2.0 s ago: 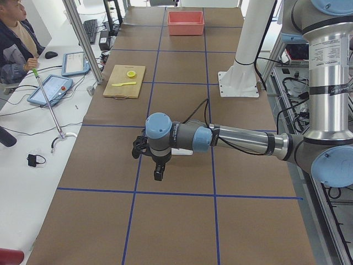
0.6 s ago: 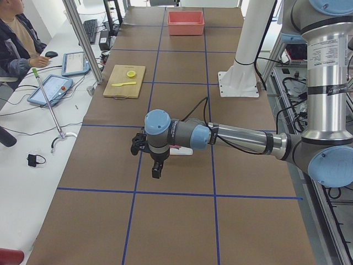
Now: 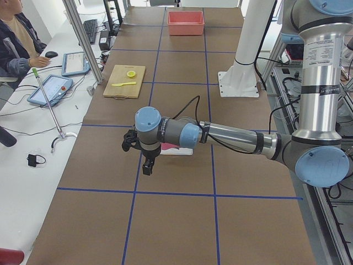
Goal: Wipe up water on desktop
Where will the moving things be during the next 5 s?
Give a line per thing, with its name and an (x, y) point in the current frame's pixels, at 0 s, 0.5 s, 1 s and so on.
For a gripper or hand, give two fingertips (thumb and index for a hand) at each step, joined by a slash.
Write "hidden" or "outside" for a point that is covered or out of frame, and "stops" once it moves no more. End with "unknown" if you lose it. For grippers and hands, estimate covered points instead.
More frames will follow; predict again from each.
hand on the left: (46, 57)/(50, 59) (45, 57)/(50, 59) (45, 57)/(50, 59) (45, 57)/(50, 59) (45, 57)/(50, 59) (45, 57)/(49, 59) (45, 57)/(49, 59) (44, 57)/(49, 58) (42, 54)/(46, 55) (24, 27)/(27, 25) (17, 19)/(21, 16)
robot's left gripper: (150, 172)/(156, 155) (147, 166)/(154, 149) (146, 160)/(153, 143) (153, 148)/(157, 132) (156, 142)/(158, 126) (159, 138)/(161, 123) (162, 138)/(162, 122) (162, 139)/(163, 125) (163, 143)/(164, 129) (164, 141)/(165, 132) (164, 136)/(165, 134)

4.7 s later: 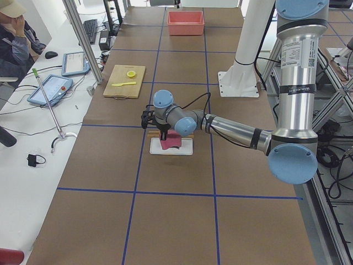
pink cloth: (170, 140) (170, 138) (169, 128) (166, 100) (163, 72) (165, 59) (168, 50) (167, 47) (165, 44) (167, 43) (168, 42)
hand on the left: (18, 18)/(21, 15) (17, 19)/(20, 16) (15, 20)/(18, 17) (11, 21)/(12, 18) (7, 22)/(6, 20) (21, 35)/(22, 34) (39, 51)/(42, 52) stops
hand on the right: outside outside outside outside outside outside (39, 34)/(41, 37) (39, 32)/(43, 32) (40, 30)/(44, 27) (38, 26)/(43, 24) (37, 24)/(42, 21)
robot's left gripper: (164, 140)/(165, 133) (164, 134)/(164, 133) (164, 127)/(164, 127) (156, 92)/(156, 91) (158, 62)/(158, 61) (161, 49)/(161, 48) (165, 42)/(165, 41) (161, 39)/(161, 38) (161, 38)/(160, 37) (164, 37)/(164, 36) (165, 36)/(165, 36)
robot's right gripper: (180, 9)/(177, 5) (180, 9)/(177, 5) (179, 8)/(177, 5) (178, 9)/(175, 7) (177, 13)/(170, 11) (177, 23)/(168, 22) (177, 40)/(168, 36) (181, 47)/(172, 44) (181, 48)/(172, 43) (179, 47)/(172, 43) (176, 44)/(169, 40)

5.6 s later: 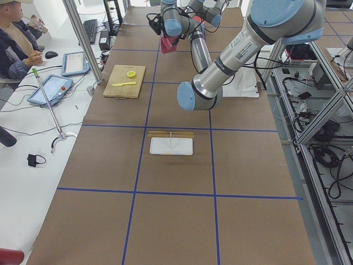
pink cloth: (169, 44) (169, 43) (169, 43) (170, 44) (170, 46) (171, 48) (176, 48) (181, 48) (185, 51) (184, 58) (185, 60)
hand on the left: (39, 51)/(42, 54) (39, 52)/(43, 54) (39, 52)/(43, 54) (38, 45)/(43, 46) (38, 35)/(42, 37) (37, 28)/(42, 29) (36, 28)/(40, 29) (34, 28)/(38, 29) (35, 35)/(39, 36) (37, 52)/(42, 53) (38, 52)/(42, 54)
hand on the right: (37, 23)/(40, 19) (37, 24)/(41, 21) (36, 25)/(41, 23) (38, 28)/(42, 27) (40, 31)/(44, 31) (42, 33)/(46, 33) (41, 32)/(45, 32) (40, 32)/(45, 31) (39, 30)/(44, 28) (37, 25)/(42, 22) (37, 25)/(42, 22)
robot's left gripper: (166, 37)/(165, 37) (166, 37)/(166, 37) (167, 36)/(166, 36) (166, 37)/(166, 36) (167, 38)/(165, 35) (162, 44)/(154, 32) (150, 52)/(144, 39) (145, 58)/(140, 45) (143, 69)/(139, 55) (133, 91)/(131, 76) (129, 108)/(129, 92)
robot's right gripper: (176, 43)/(168, 37) (176, 41)/(168, 36) (177, 42)/(169, 37) (174, 42)/(172, 41) (173, 42)/(173, 42) (175, 49)/(174, 49) (180, 60)/(180, 60) (187, 51)/(187, 51) (188, 44)/(188, 44) (189, 57)/(189, 57) (190, 67)/(189, 67)

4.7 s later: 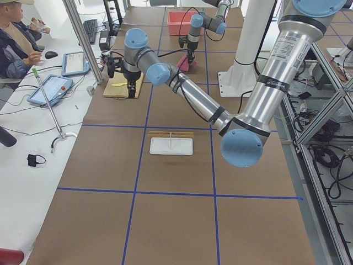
pink cloth: (186, 63) (185, 58) (183, 53) (182, 50) (182, 55) (182, 61) (182, 32) (184, 24) stops
hand on the right: (37, 25)/(42, 22) (37, 24)/(42, 21) (37, 24)/(42, 21) (36, 24)/(41, 20) (37, 24)/(42, 20) (37, 24)/(42, 20) (38, 26)/(43, 23) (51, 22)/(55, 19) (65, 18)/(68, 16) (51, 33)/(54, 34) (42, 42)/(45, 45)
robot's left gripper: (130, 97)/(130, 82) (129, 112)/(129, 96) (127, 122)/(128, 105) (128, 125)/(129, 108) (129, 126)/(129, 109) (129, 128)/(129, 111) (130, 129)/(131, 112) (130, 128)/(131, 112) (130, 128)/(130, 111) (129, 131)/(131, 114) (126, 161)/(135, 144)
robot's right gripper: (190, 63)/(190, 62) (188, 65)/(188, 65) (185, 48)/(185, 47) (187, 50)/(186, 50) (188, 64)/(188, 64) (187, 49)/(187, 49) (186, 25)/(186, 24) (187, 6)/(186, 6) (188, 4)/(187, 2) (188, 6)/(185, 1) (187, 4)/outside

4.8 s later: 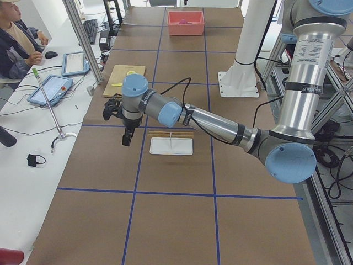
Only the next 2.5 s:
hand on the left: (38, 52)/(42, 55) (38, 52)/(42, 54) (36, 53)/(40, 55) (32, 56)/(37, 57) (33, 63)/(37, 62) (33, 70)/(38, 67)
robot's left gripper: (127, 145)/(134, 128) (134, 185)/(142, 166) (143, 197)/(148, 176) (145, 198)/(149, 177) (144, 193)/(148, 172) (143, 188)/(148, 167)

